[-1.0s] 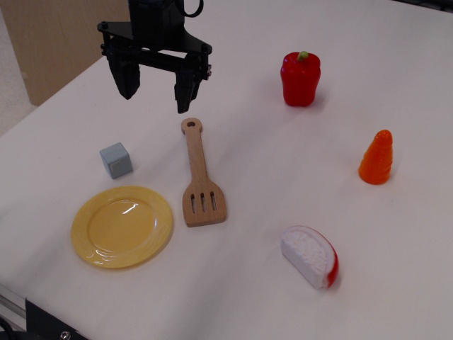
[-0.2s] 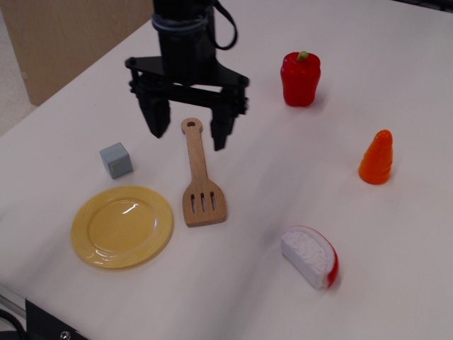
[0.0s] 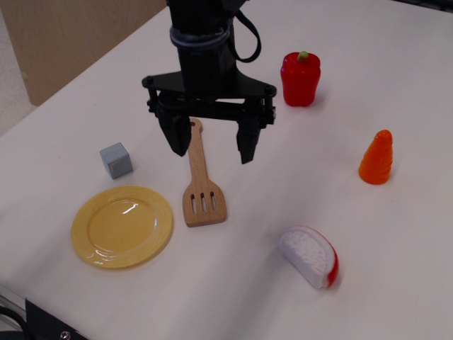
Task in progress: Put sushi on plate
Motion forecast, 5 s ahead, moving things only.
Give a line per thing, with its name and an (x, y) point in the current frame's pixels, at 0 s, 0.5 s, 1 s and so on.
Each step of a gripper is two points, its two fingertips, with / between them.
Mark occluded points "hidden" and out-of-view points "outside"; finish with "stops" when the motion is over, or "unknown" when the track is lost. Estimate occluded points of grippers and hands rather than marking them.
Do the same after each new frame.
red and white toy sushi: (310, 256) (310, 256) (310, 256) (311, 255) (311, 255) (255, 225) (171, 174) (123, 188) (107, 211) (113, 226) (113, 226)
black robot gripper: (181, 156)/(246, 163) (249, 210)/(320, 211) (271, 247)/(341, 249) (281, 264)/(345, 260) (280, 273)/(343, 272) (231, 246)/(283, 242) (152, 200)/(202, 188) (106, 214)/(153, 202) (90, 237)/(137, 226) (85, 228)/(150, 213) (107, 196)/(176, 182)

